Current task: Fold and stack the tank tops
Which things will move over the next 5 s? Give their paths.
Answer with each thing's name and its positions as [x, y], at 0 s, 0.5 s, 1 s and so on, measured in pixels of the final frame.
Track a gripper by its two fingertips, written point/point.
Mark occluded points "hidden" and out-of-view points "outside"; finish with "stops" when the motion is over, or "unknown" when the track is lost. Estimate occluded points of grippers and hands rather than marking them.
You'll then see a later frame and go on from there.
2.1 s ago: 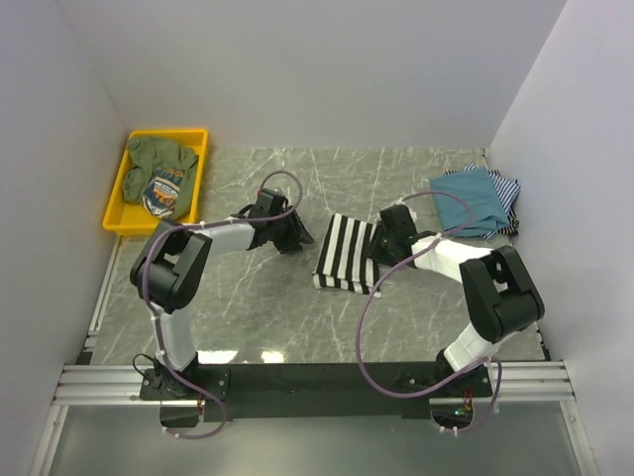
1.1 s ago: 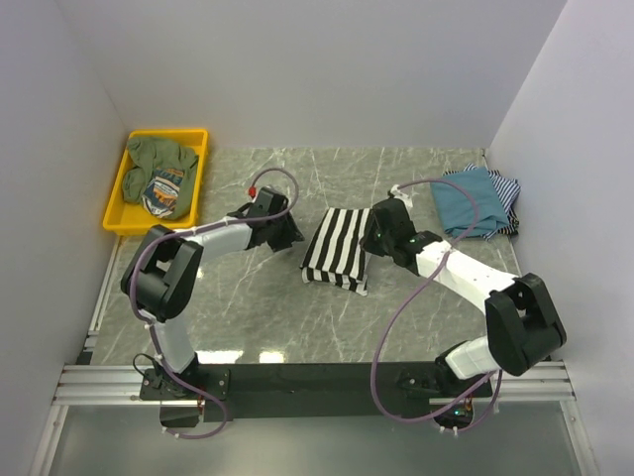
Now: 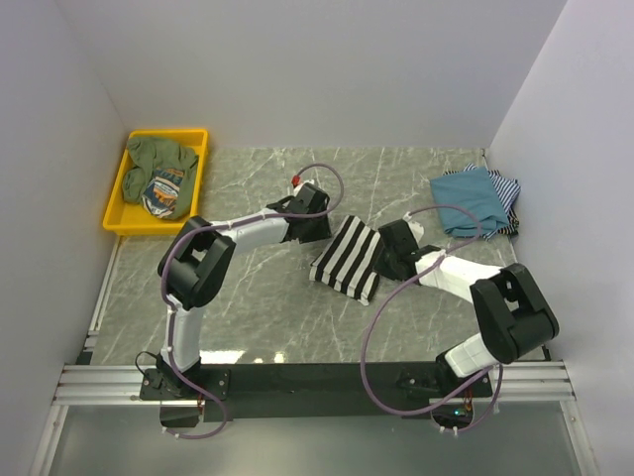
black and white striped tank top: [351, 259] [353, 263] [354, 266] [355, 268] [357, 270] [358, 270] [358, 261] [357, 247] [355, 245] [354, 244] [351, 250]
robot's left gripper: [316, 238]/[329, 236] [328, 223]/[339, 220] [346, 242]/[352, 240] [351, 248]/[357, 246] [350, 246]/[360, 244] [341, 234]/[346, 233] [330, 267]/[331, 267] [329, 272]/[339, 269] [320, 224]/[330, 221] [321, 235]/[329, 233] [314, 252]/[318, 250]
robot's right gripper: [379, 270]/[379, 270] [380, 275]/[380, 275] [381, 277]/[381, 277] [386, 284]/[386, 284] [388, 274]/[394, 278] [384, 262]/[384, 263] [374, 245]/[375, 245] [321, 207]/[327, 208] [361, 219]/[372, 224] [356, 272]/[371, 282] [345, 279]/[359, 292]

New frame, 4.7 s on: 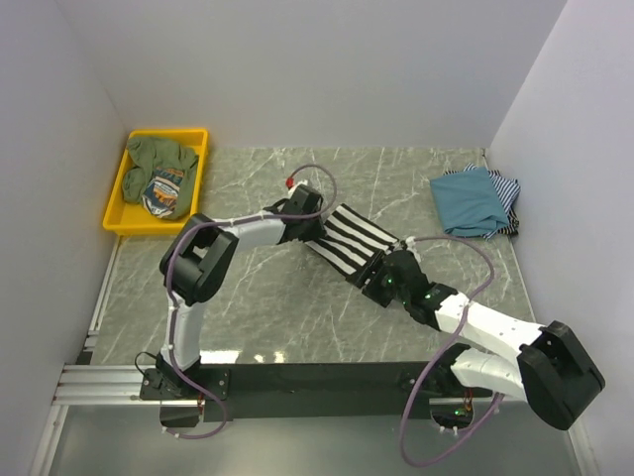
black and white striped tank top: [353, 243] [350, 257] [346, 266] [342, 265] [343, 254] [359, 234] [395, 221] [430, 209] [458, 199] [465, 200] [470, 205]
robot's left gripper: [320, 238]/[325, 236] [315, 267]/[317, 266] [321, 286]/[321, 286] [324, 293]/[324, 293] [329, 289]/[336, 285] [311, 253]/[320, 249] [289, 244]/[300, 241] stops
robot's right gripper: [347, 278]/[362, 290] [345, 280]/[359, 294] [351, 281]/[363, 297] [365, 269]/[374, 279] [368, 250]/[368, 250] [388, 212]/[388, 212] [437, 184]/[437, 184] [461, 184]/[461, 184] [488, 175]/[488, 175] [496, 190]/[496, 190] [503, 201]/[503, 201]

